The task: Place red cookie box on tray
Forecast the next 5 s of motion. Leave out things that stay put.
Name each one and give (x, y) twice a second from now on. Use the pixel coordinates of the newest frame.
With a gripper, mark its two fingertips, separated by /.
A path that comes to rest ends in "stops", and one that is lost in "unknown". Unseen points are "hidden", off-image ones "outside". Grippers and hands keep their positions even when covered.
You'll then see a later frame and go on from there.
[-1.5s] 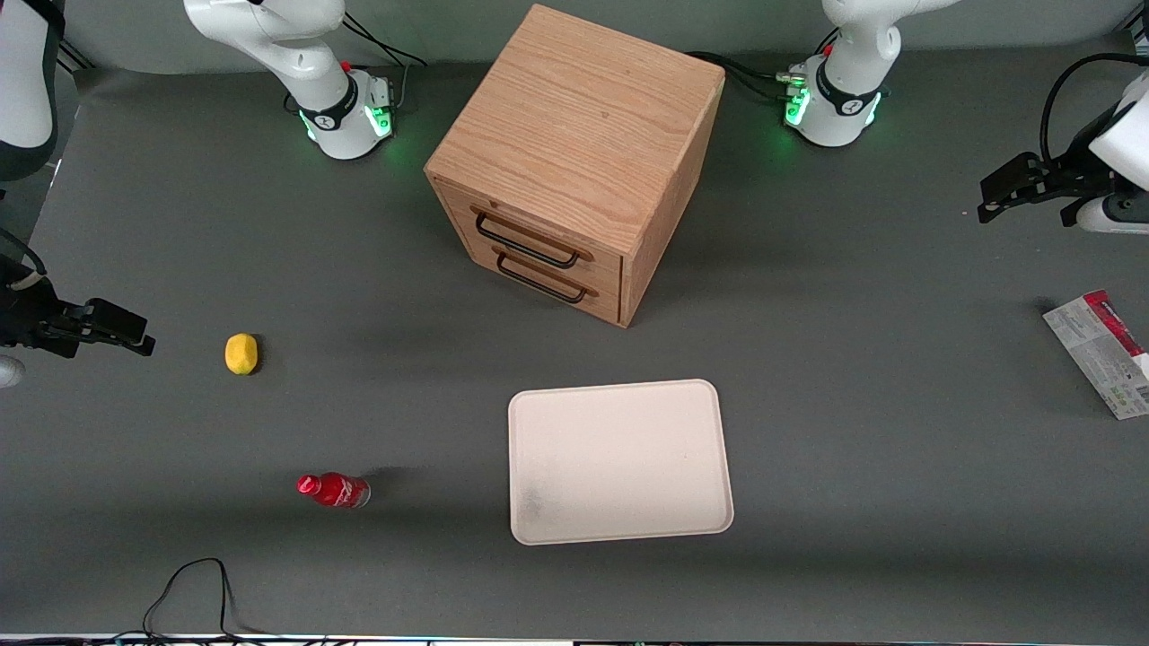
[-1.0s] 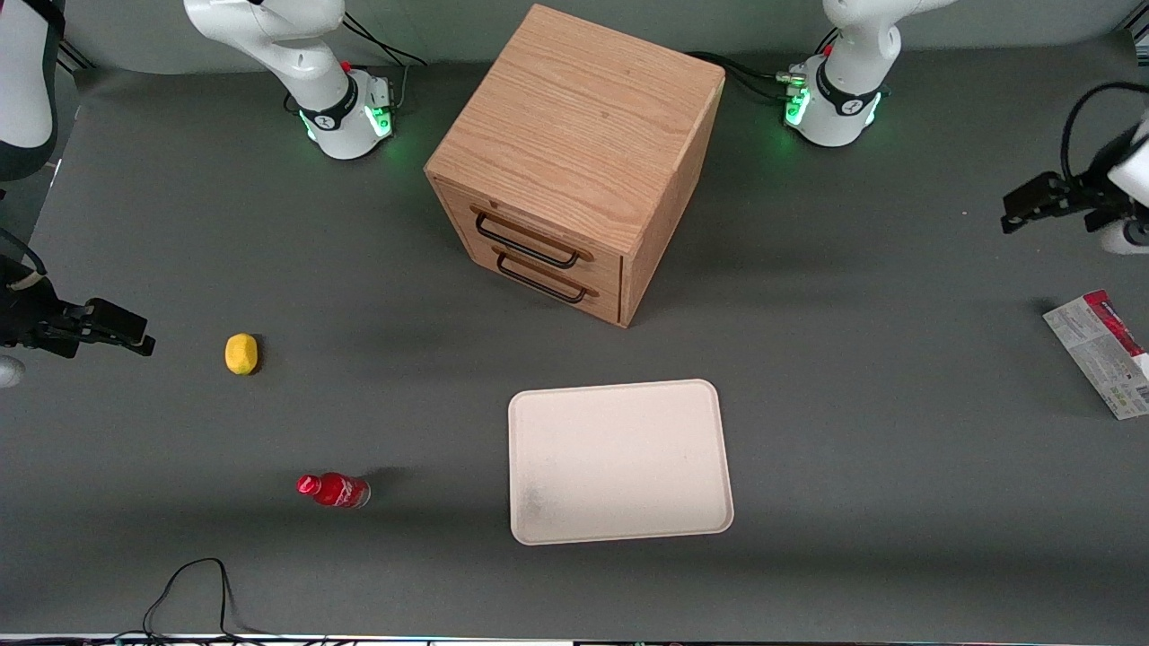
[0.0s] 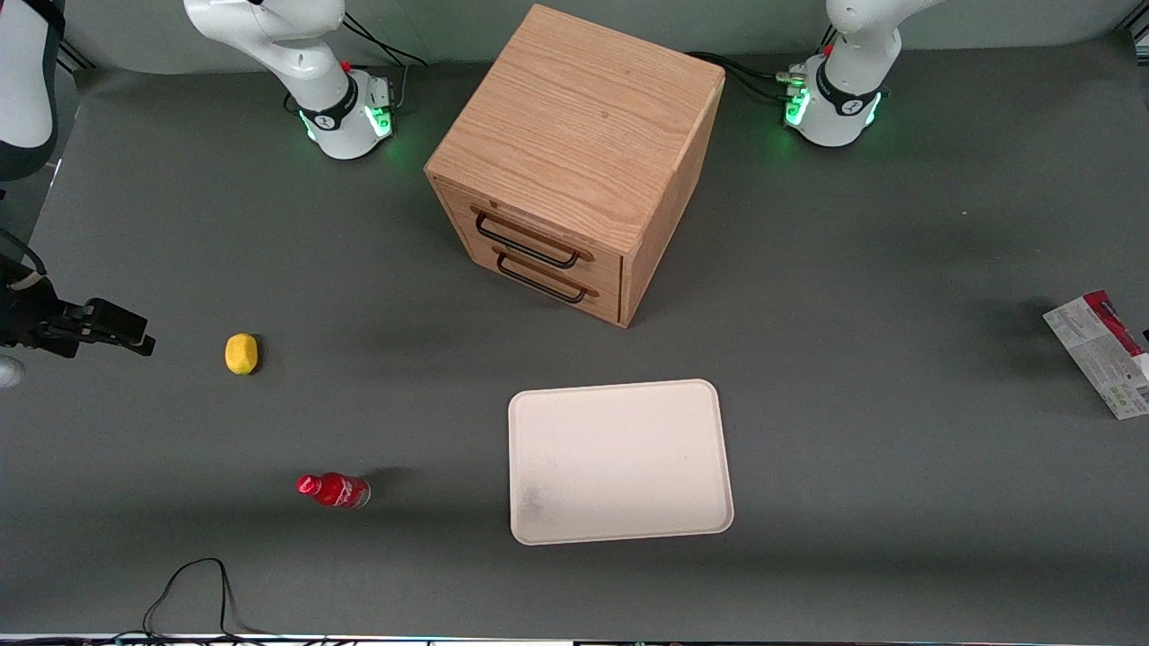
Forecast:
red cookie box: (1108, 355) (1108, 355) (1112, 353) (1109, 354) (1093, 362) (955, 364) (811, 393) (747, 418) (725, 432) (707, 443) (707, 443)
gripper: outside (1115, 357)/outside (1101, 366)/(1128, 359) (1115, 353)/(1117, 353) (1102, 369)/(1105, 369) (963, 366)/(966, 367) (789, 398)/(791, 398) (712, 437)/(715, 437) (702, 450)/(708, 450) (685, 457)/(730, 455) (755, 445)/(816, 439)

